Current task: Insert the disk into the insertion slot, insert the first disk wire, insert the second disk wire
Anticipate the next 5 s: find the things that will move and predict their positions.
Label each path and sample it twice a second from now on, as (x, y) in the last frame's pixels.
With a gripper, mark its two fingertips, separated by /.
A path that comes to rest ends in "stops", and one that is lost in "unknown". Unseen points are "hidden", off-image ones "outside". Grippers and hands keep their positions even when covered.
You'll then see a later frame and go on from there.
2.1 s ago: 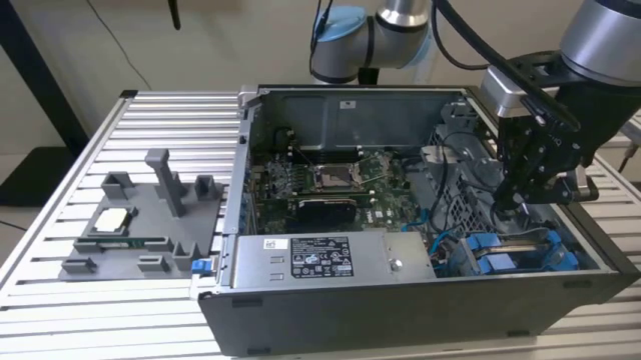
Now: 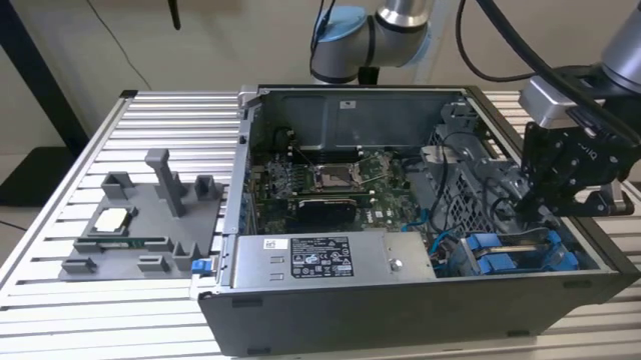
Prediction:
black disk cable: (492, 187) (496, 187) (500, 190) (505, 194) (507, 196) (512, 200) stops
gripper: (524, 211)/(529, 218) (528, 213)/(533, 220) (531, 216)/(536, 222) (534, 218)/(539, 225) (536, 220)/(541, 227) (538, 222)/(543, 229) (540, 224)/(545, 231) (542, 226)/(547, 232) stops

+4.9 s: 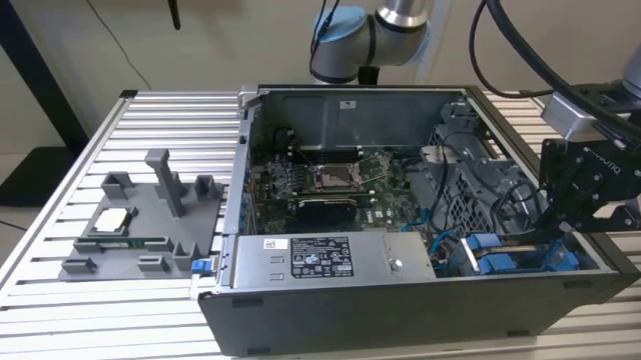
black disk cable: (517, 201) (514, 201) (511, 200) (509, 200) (508, 200) stops
gripper: (544, 229)/(549, 235) (540, 230)/(545, 236) (535, 230)/(539, 237) (529, 229)/(534, 236) (532, 227)/(537, 233) (531, 226)/(535, 232) (533, 226)/(537, 232) (530, 227)/(535, 234) (526, 228)/(530, 234) stops

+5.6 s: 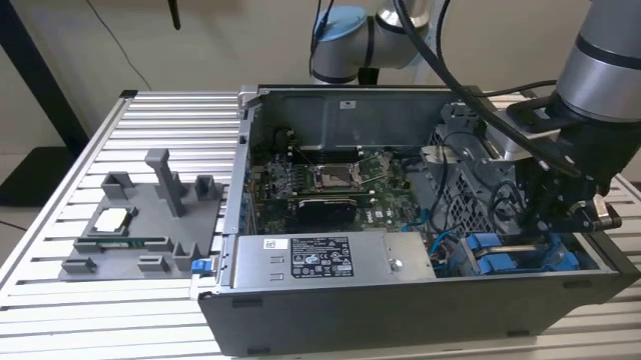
black disk cable: (504, 200) (503, 200) (503, 200) (503, 200) (504, 200) (509, 200) (513, 200) (517, 200) stops
gripper: (528, 226)/(533, 232) (529, 226)/(534, 232) (529, 227)/(534, 233) (527, 230)/(532, 236) (525, 224)/(536, 240) (532, 215)/(544, 231) (541, 203)/(554, 219) (548, 194)/(561, 210) stops

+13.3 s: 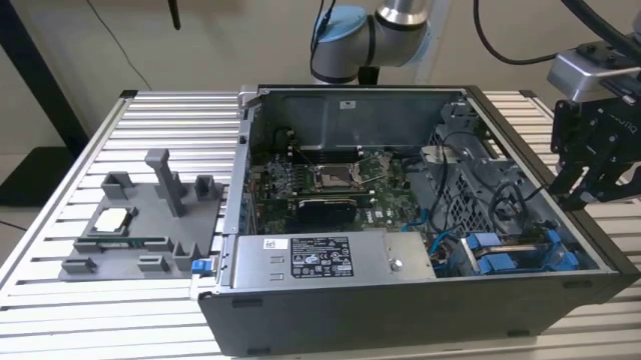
black disk cable: (524, 199) (523, 199) (523, 200) (522, 200) (522, 201) (521, 201) (520, 199) (520, 198) (523, 194) (526, 190) (530, 184)
gripper: (557, 192)/(571, 207) (555, 190)/(567, 205) (554, 184)/(566, 199) (554, 185)/(565, 200) (552, 189)/(564, 204) (551, 192)/(562, 207) (551, 194)/(560, 206) (553, 196)/(558, 203) (560, 189)/(564, 193) (567, 179)/(570, 183) (574, 168)/(577, 172)

